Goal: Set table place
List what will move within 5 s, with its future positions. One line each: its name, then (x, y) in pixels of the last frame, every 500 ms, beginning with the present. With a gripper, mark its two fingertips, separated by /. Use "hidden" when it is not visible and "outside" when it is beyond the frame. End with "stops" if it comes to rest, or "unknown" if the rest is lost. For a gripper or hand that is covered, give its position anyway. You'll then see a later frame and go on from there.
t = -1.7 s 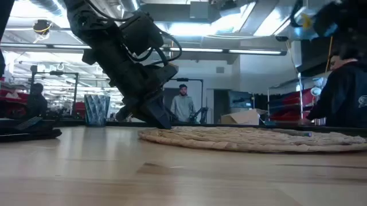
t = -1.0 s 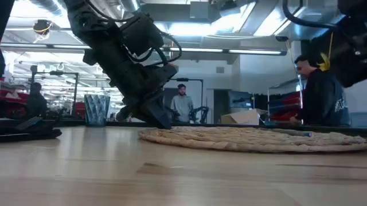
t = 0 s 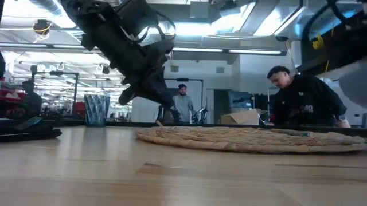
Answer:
blue plate: (362, 85) (319, 82) (272, 97) (240, 106) (225, 110) (229, 116) (227, 120) stops
left gripper: (179, 118)/(173, 110) (183, 96)/(179, 92) (188, 81)/(185, 80) (179, 69)/(176, 68) (170, 61)/(167, 60) (169, 62)/(166, 61) (169, 62)/(166, 61) (166, 65)/(163, 64) (158, 74)/(155, 74) stops
right gripper: outside outside (299, 93)/(302, 100) (263, 105)/(265, 111) (251, 110)/(253, 116) (253, 113)/(255, 118) (250, 114)/(255, 117) (241, 108)/(245, 107) (259, 74)/(262, 74) (299, 58)/(302, 57) outside

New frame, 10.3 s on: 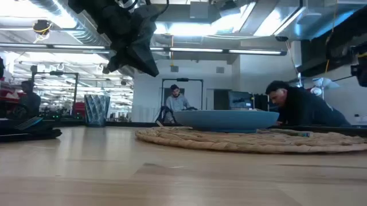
orange-pink flower with stem: hidden hidden hidden hidden hidden hidden hidden (344, 119) (321, 122) (306, 124) (305, 125)
right gripper: outside outside outside outside outside outside outside (351, 126)/(357, 126) (322, 127)/(327, 127) (303, 127)/(307, 127) (303, 128)/(308, 128)

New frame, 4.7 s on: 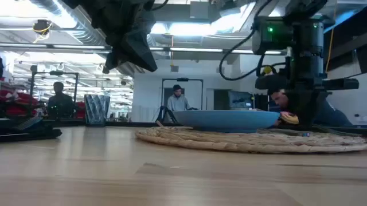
orange-pink flower with stem: (306, 124) (304, 126) (302, 128) stops
black napkin with fork: (21, 131) (21, 131) (21, 131) (21, 131) (21, 131) (21, 131) (21, 131) (21, 131) (28, 132) (48, 131) (59, 131)
left gripper: (155, 71)/(153, 70) (156, 71)/(153, 70) (156, 71)/(153, 70) (152, 74)/(149, 73) (147, 77)/(144, 76) (130, 82)/(127, 81) (67, 94)/(64, 92) (31, 117)/(26, 115) (43, 132)/(38, 129) (78, 125)/(73, 123) (79, 110)/(75, 108)
right gripper: (303, 126)/(308, 126) (302, 129)/(307, 129) (301, 131)/(307, 131) (285, 113)/(291, 115) (266, 90)/(271, 94) (251, 69)/(255, 74) (247, 51)/(251, 55) (245, 38)/(248, 40) stops

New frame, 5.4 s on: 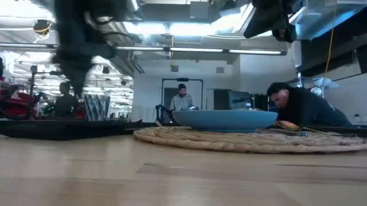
black napkin with fork: (68, 130) (68, 130) (72, 130) (79, 130) (85, 129) stops
left gripper: (80, 98)/(77, 96) (32, 122)/(27, 120) (33, 126)/(26, 124) (44, 126)/(36, 124) (58, 125)/(50, 122) (56, 117)/(49, 114) (48, 109)/(42, 107) (64, 117)/(58, 115) (77, 121)/(71, 119) (89, 123)/(82, 122) (88, 125)/(81, 125)

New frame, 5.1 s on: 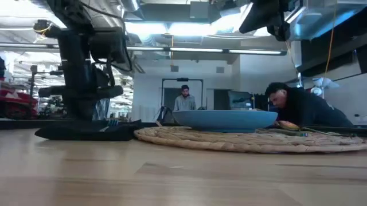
faceted blue drinking glass: (97, 110) (97, 110) (97, 110) (97, 110) (97, 110) (97, 110) (97, 110) (100, 110) (108, 110) (119, 109) (130, 112)
left gripper: (87, 126)/(80, 125) (91, 127)/(84, 127) (93, 125)/(87, 125) (93, 116)/(89, 115) (100, 71)/(97, 70) (97, 66)/(95, 66) (99, 85)/(96, 84) (104, 98)/(102, 97) (115, 106)/(113, 104) (130, 110)/(127, 109) (141, 97)/(139, 96)
right gripper: (239, 31)/(242, 33) (239, 31)/(242, 33) (239, 31)/(242, 33) (239, 31)/(242, 33) (239, 31)/(242, 33) (239, 29)/(242, 31) (236, 23)/(238, 25) (233, 19)/(236, 21) stops

